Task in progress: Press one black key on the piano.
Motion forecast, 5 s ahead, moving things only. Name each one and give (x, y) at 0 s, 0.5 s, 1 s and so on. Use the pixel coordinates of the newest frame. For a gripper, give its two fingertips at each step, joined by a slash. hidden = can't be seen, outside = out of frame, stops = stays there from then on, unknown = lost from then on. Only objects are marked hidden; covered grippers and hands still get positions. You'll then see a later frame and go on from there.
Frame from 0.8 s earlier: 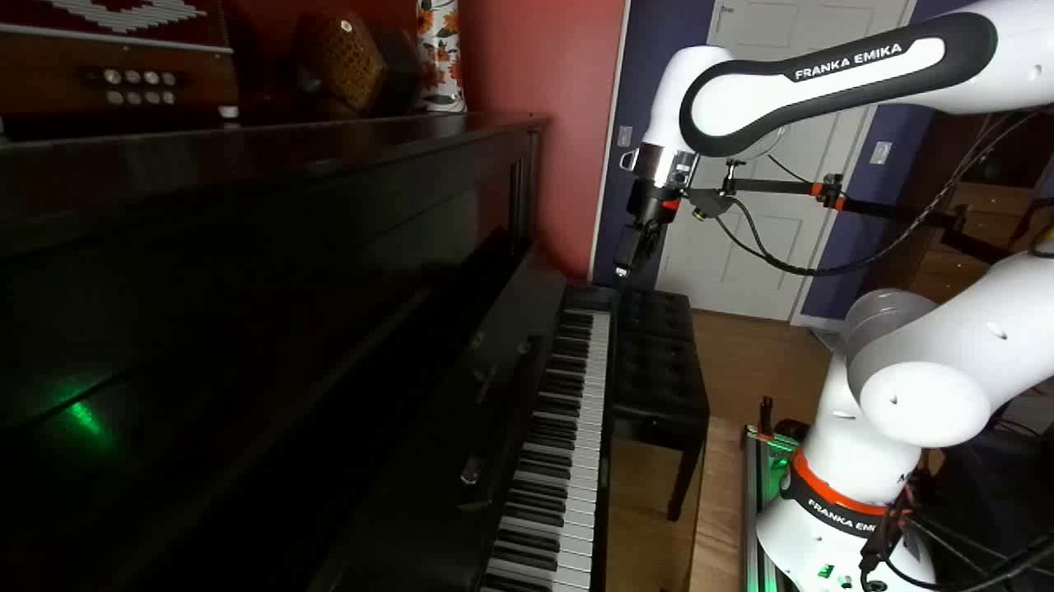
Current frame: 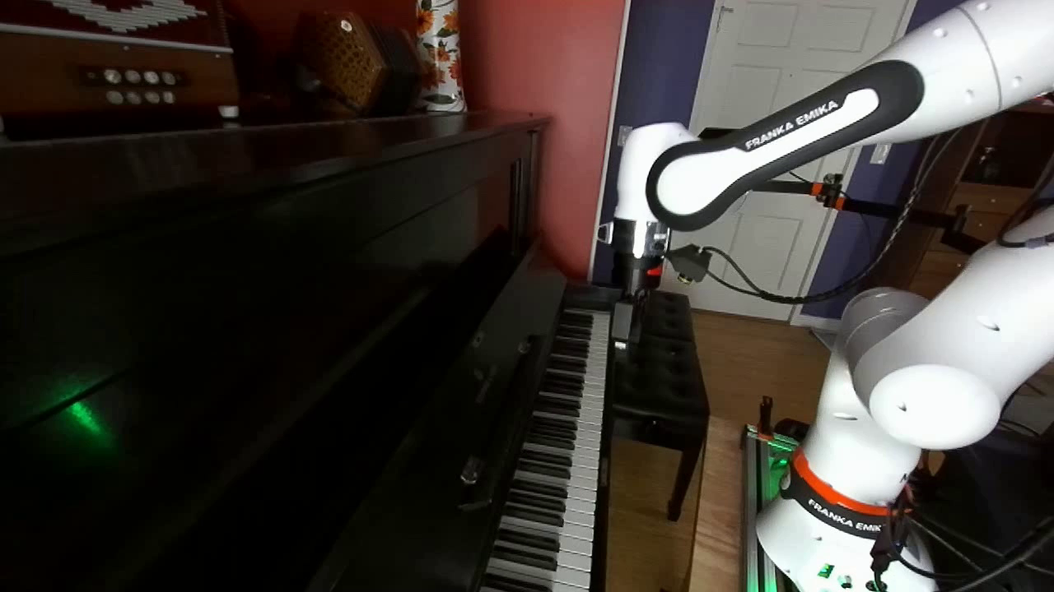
gripper: (632, 343)/(621, 362) (614, 380)/(603, 402) (603, 379)/(591, 401) (582, 392)/(568, 415) (565, 414)/(558, 425) (557, 424)/(556, 424) (557, 425)/(556, 426) (556, 425)/(556, 425) (555, 414)/(551, 422) (561, 394)/(552, 414) (569, 369)/(567, 391)

